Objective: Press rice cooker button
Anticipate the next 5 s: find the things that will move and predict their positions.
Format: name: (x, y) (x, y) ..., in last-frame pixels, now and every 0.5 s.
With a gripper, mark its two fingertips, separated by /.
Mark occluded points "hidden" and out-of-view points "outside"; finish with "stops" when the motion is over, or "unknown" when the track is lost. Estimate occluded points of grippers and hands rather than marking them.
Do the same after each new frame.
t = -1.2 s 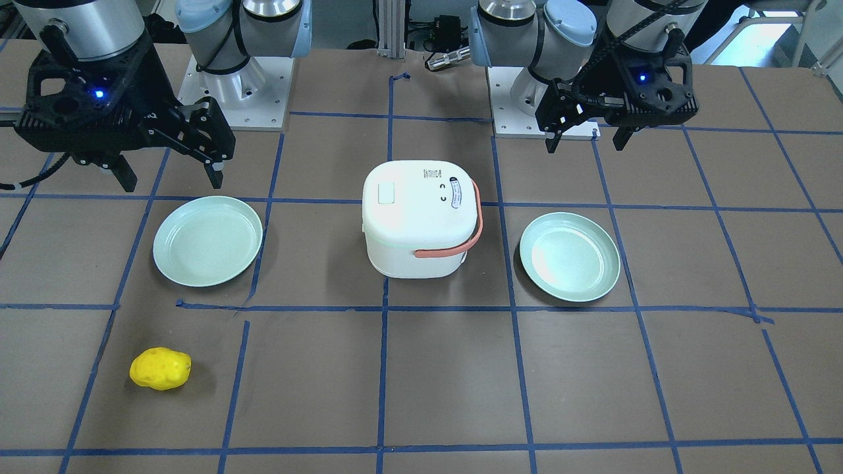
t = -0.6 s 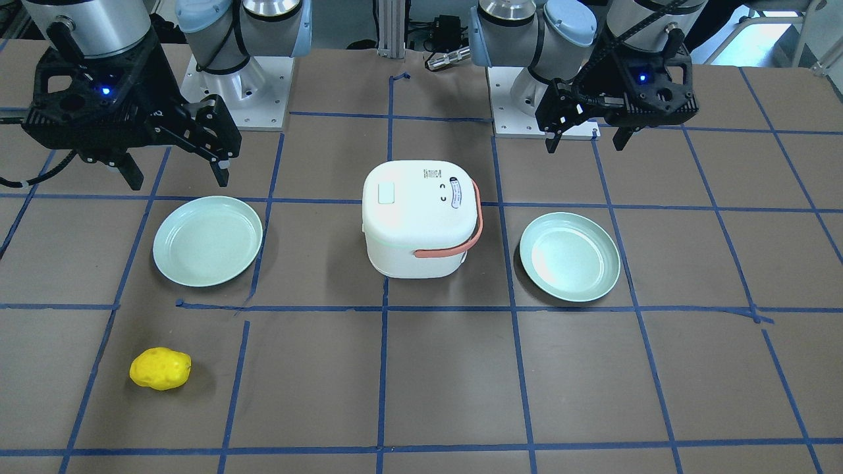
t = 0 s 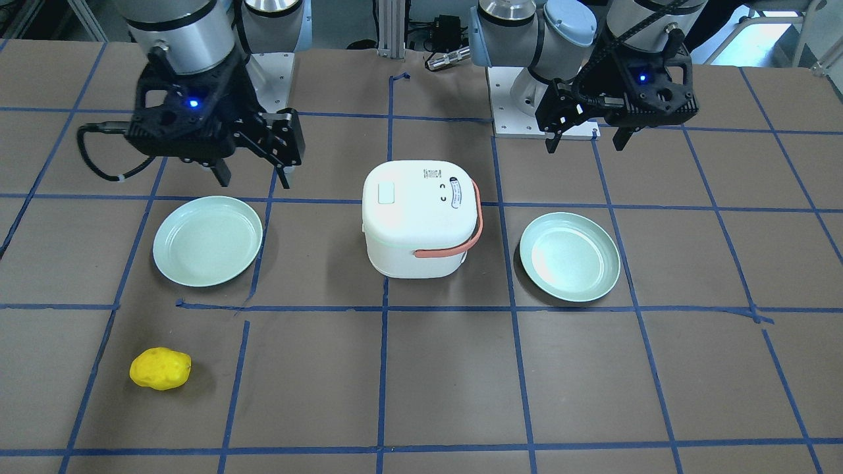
white rice cooker lid: (419, 201) (419, 201) (419, 201) (419, 201) (419, 201) (420, 200) (424, 197) (447, 183) (470, 169) (478, 165) (478, 165)
robot's right gripper: (284, 184)/(225, 182) (329, 181)/(307, 179) (363, 180)/(362, 180) (378, 191)/(377, 191) (380, 195)/(380, 195) (380, 197)/(379, 197) (382, 197)/(369, 197) (354, 191)/(290, 184) (283, 181)/(211, 178) (265, 174)/(192, 169) (265, 171)/(193, 167)

